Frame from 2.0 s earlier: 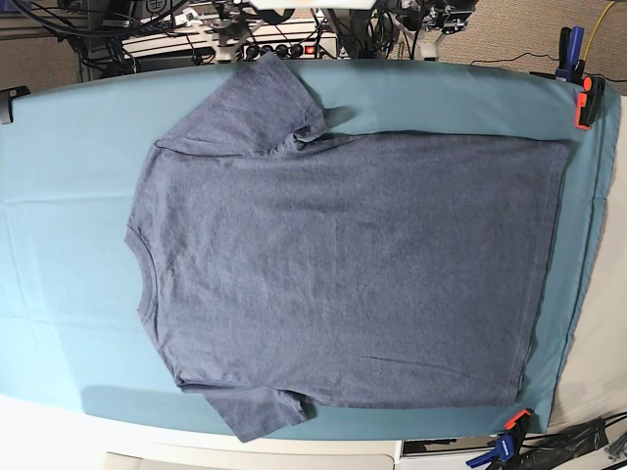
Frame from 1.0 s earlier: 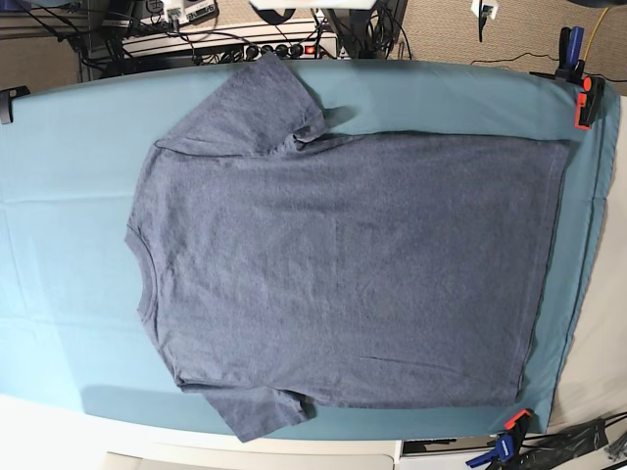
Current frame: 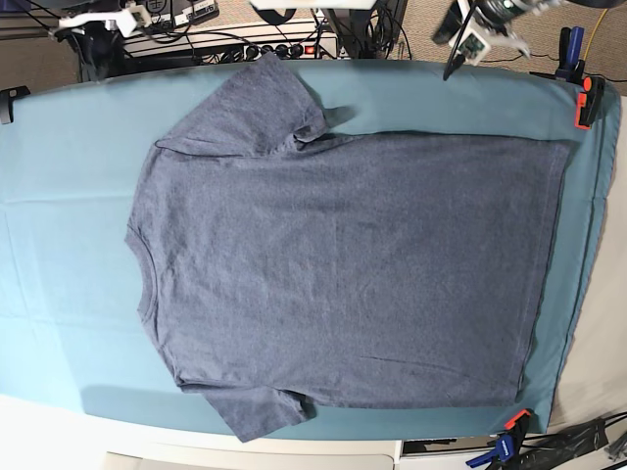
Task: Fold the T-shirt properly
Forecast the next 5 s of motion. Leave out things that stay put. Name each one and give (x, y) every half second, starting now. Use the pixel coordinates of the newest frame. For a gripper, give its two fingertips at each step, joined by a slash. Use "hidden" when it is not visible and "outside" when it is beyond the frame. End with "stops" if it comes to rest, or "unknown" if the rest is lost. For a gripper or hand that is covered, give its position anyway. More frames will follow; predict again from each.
robot's left gripper: (441, 43)/(441, 42) (511, 113)/(509, 111) (528, 134)/(525, 128) (527, 138)/(518, 122) (527, 138)/(518, 122) (524, 136)/(515, 120) (524, 136)/(515, 120) (524, 136)/(515, 120) (534, 139)/(526, 123) (517, 148)/(513, 133) (532, 153)/(528, 138)
robot's right gripper: (90, 74)/(89, 74) (124, 113)/(124, 113) (136, 127)/(136, 127) (141, 133)/(134, 147) (180, 126)/(171, 146) (149, 119)/(140, 138) (170, 107)/(165, 128) (194, 94)/(194, 103) (195, 111)/(195, 112) stops

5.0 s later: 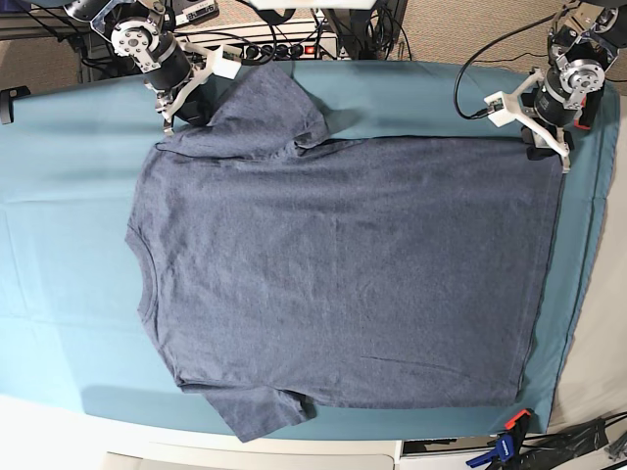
blue-grey T-shirt: (338, 262) (338, 262) (338, 261) (340, 256) (337, 242) (335, 230) (333, 221) stops
robot's left gripper: (532, 153)/(528, 138) (533, 146)/(533, 144) (534, 151)/(533, 149) (529, 142)/(529, 141) (527, 124)/(527, 123) (536, 112)/(535, 110) (535, 89)/(534, 88) (532, 88)/(531, 87) (530, 89)/(530, 87) (530, 89)/(529, 87) (530, 94)/(530, 93)
robot's right gripper: (195, 114)/(195, 115) (195, 114)/(195, 115) (192, 112)/(192, 113) (200, 89)/(200, 90) (156, 87)/(156, 87) (152, 69)/(152, 70) (152, 41)/(152, 41) (155, 56)/(153, 72) (161, 64)/(157, 85) (156, 52)/(153, 74) (191, 51)/(187, 73)

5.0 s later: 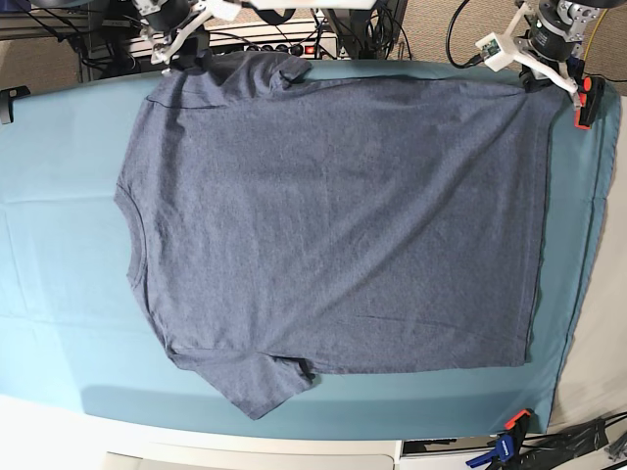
robot's left gripper: (530, 94)/(530, 93) (530, 94)/(530, 93) (530, 96)/(530, 94) (530, 96)/(530, 94) (531, 96)/(530, 94) (531, 96)/(530, 94) (531, 98)/(530, 96) (531, 97)/(530, 96) (531, 97)/(530, 96) (531, 98)/(530, 96) (538, 108)/(537, 107)
robot's right gripper: (191, 51)/(187, 73) (182, 58)/(179, 79) (177, 63)/(176, 82) (208, 28)/(208, 34) (198, 55)/(196, 72) (180, 43)/(177, 61) (159, 66)/(153, 83) (176, 67)/(172, 86) (180, 66)/(178, 73) (180, 82)/(179, 83) (188, 107)/(187, 108)

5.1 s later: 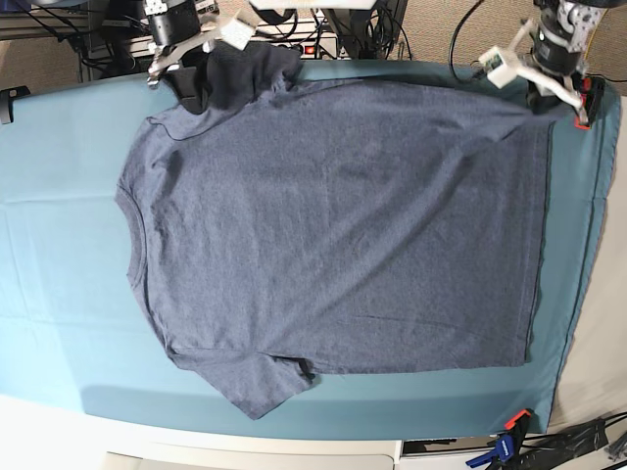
blue-grey T-shirt: (333, 223) (332, 247) (330, 259) (330, 267) (330, 269) stops
robot's left gripper: (538, 117)/(538, 115) (527, 167)/(526, 166) (532, 191)/(532, 189) (541, 219)/(540, 217) (539, 218)/(538, 216) (534, 219)/(533, 217) (541, 218)/(540, 216) (546, 216)/(545, 214) (546, 224)/(545, 223) (541, 224)/(540, 222) (540, 219)/(540, 218)
robot's right gripper: (186, 112)/(186, 113) (158, 173)/(157, 174) (167, 190)/(166, 191) (168, 218)/(167, 218) (169, 240)/(168, 240) stops

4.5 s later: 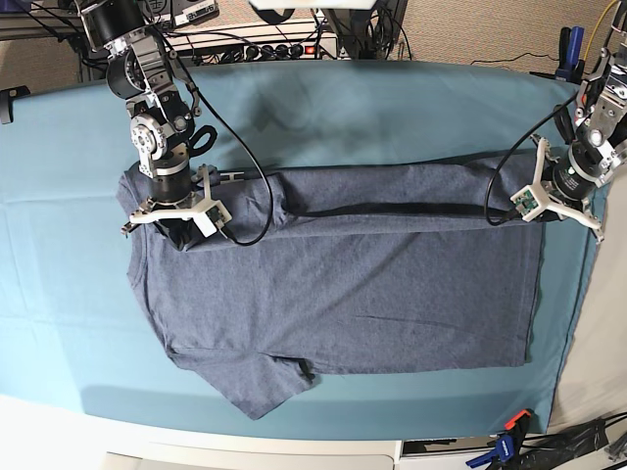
robot's left gripper: (541, 224)/(540, 222) (540, 219)/(540, 218) (523, 225)/(523, 223) (524, 229)/(523, 227) (528, 231)/(527, 229) (532, 238)/(524, 223) stops
robot's right gripper: (171, 241)/(170, 242) (171, 241)/(170, 242) (171, 241)/(170, 242) (168, 239)/(167, 240) (168, 239)/(167, 240) (172, 234)/(159, 244) (158, 245)/(142, 254) stops

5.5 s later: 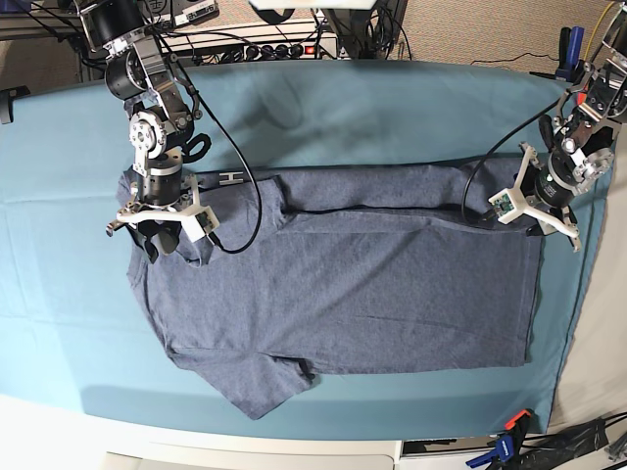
robot's left gripper: (531, 238)/(522, 221) (531, 238)/(522, 221) (531, 238)/(522, 221) (531, 238)/(522, 221) (530, 238)/(521, 220) (530, 238)/(521, 221) (530, 238)/(521, 221) (522, 241)/(512, 223) (506, 189)/(496, 171) stops
robot's right gripper: (158, 245)/(142, 254) (158, 245)/(142, 254) (158, 245)/(142, 254) (158, 245)/(142, 254) (158, 245)/(142, 254) (158, 245)/(142, 254) (157, 244)/(141, 254) (138, 226)/(123, 236) (141, 154)/(132, 168) (151, 144)/(141, 160) (146, 152)/(136, 168)

